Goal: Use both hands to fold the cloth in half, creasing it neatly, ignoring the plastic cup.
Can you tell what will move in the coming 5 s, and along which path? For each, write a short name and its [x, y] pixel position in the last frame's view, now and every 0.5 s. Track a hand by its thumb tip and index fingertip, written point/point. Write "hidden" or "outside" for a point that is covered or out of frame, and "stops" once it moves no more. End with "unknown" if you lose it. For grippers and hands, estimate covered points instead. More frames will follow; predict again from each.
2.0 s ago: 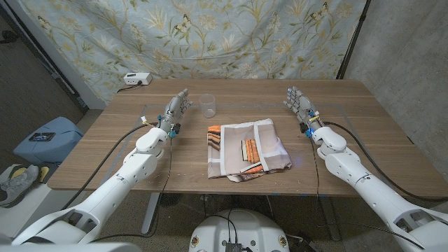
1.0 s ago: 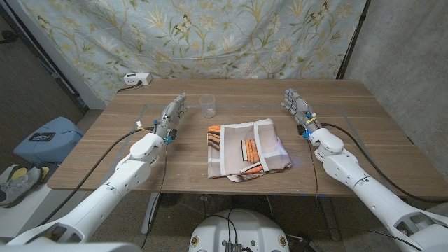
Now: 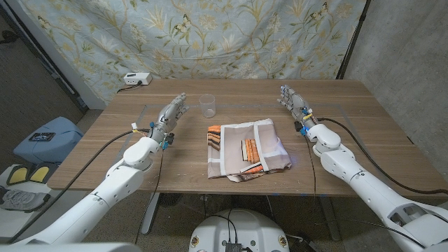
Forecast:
left robot hand: [188, 108]/[185, 93] [191, 113]/[189, 98] [193, 116]/[192, 101] [197, 119]/[196, 104] [201, 123]/[202, 108] [204, 126]/[205, 112] [206, 129]/[208, 117] [213, 136]/[213, 122] [216, 143]/[215, 128] [217, 150]/[215, 133] [218, 157]/[217, 140]
right robot hand: [277, 100]/[285, 85] [279, 99]/[286, 85] [279, 97]/[286, 83] [279, 96]/[285, 82] [279, 96]/[284, 82] [279, 94]/[283, 81] [279, 92]/[282, 79] [278, 90]/[281, 77] [279, 89]/[282, 75] [282, 88]/[284, 75] [284, 87]/[286, 74]

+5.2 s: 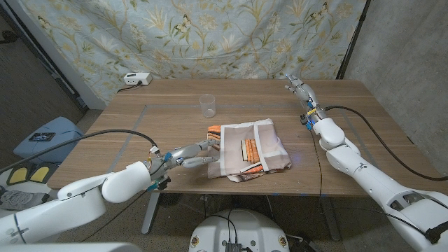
left robot hand: [218, 159]/[218, 142] [217, 161]/[217, 145] [217, 161]/[218, 150] [219, 163]/[219, 157] [217, 165]/[219, 160] [215, 165]/[218, 163] stops
right robot hand: [285, 87]/[286, 74] [286, 85]/[286, 74] [287, 85]/[287, 73] [288, 85]/[287, 73] [285, 85]/[282, 74] [280, 86]/[275, 77] [275, 87]/[270, 84] [271, 91]/[266, 89] [268, 95]/[263, 93] [266, 99]/[262, 98] [265, 103]/[261, 105]

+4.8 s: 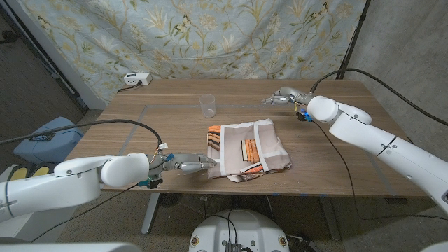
right robot hand: [265, 101]/[262, 102] [264, 106]/[260, 109] [264, 110]/[261, 114] [265, 113]/[262, 117] [266, 116]/[262, 120] [265, 118]/[262, 121] [264, 120]/[262, 122] [263, 120]/[261, 122] stops

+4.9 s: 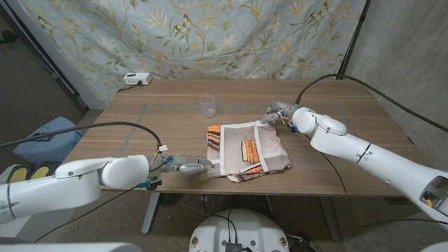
beige cloth with orange pattern: [247, 150] [247, 150] [247, 150] [247, 150] [247, 150] [246, 150] [245, 150] [242, 150] [240, 149] stops
right robot hand: [260, 121]/[263, 122] [259, 121]/[263, 121] [258, 120]/[262, 121] [257, 119]/[261, 120] [253, 118]/[256, 118] [248, 116]/[252, 117] [244, 115]/[247, 115] [239, 113]/[243, 114] [234, 111]/[239, 113] [229, 110]/[233, 112] [222, 110]/[226, 113]

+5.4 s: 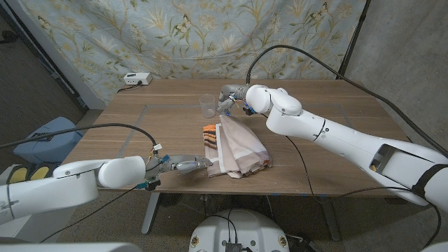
left robot hand: [208, 165]/[213, 164] [208, 165]/[213, 164] [208, 165]/[213, 164] [208, 165]/[213, 164] [208, 165]/[213, 164] [208, 165]/[213, 164] [208, 164]/[213, 163] [206, 160]/[211, 160] [205, 154]/[211, 152] [208, 154]/[216, 152] [211, 158]/[219, 156]
right robot hand: [217, 111]/[221, 113] [211, 114]/[215, 116] [204, 118]/[209, 120] [200, 122]/[205, 125] [196, 127]/[201, 129] [197, 129]/[201, 131] [198, 130]/[198, 131] [199, 131]/[196, 133] stops

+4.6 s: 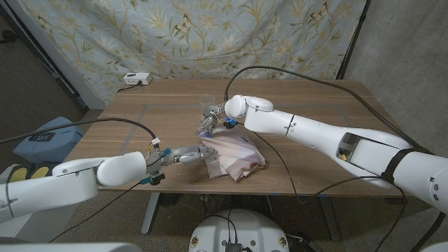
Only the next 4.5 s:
left robot hand: [209, 155]/[218, 153] [212, 159]/[220, 157] [212, 161]/[220, 160] [212, 161]/[220, 159] [213, 158]/[221, 157] [213, 155]/[222, 154] [216, 153]/[225, 153] [219, 151]/[227, 152] stops
right robot hand: [199, 131]/[195, 134] [198, 132]/[195, 135] [198, 133]/[195, 136] [198, 131]/[194, 135] [198, 126]/[195, 130] [202, 120]/[199, 124] [209, 122]/[207, 123] [217, 125]/[217, 123] [221, 129]/[223, 126] [221, 132]/[223, 128]

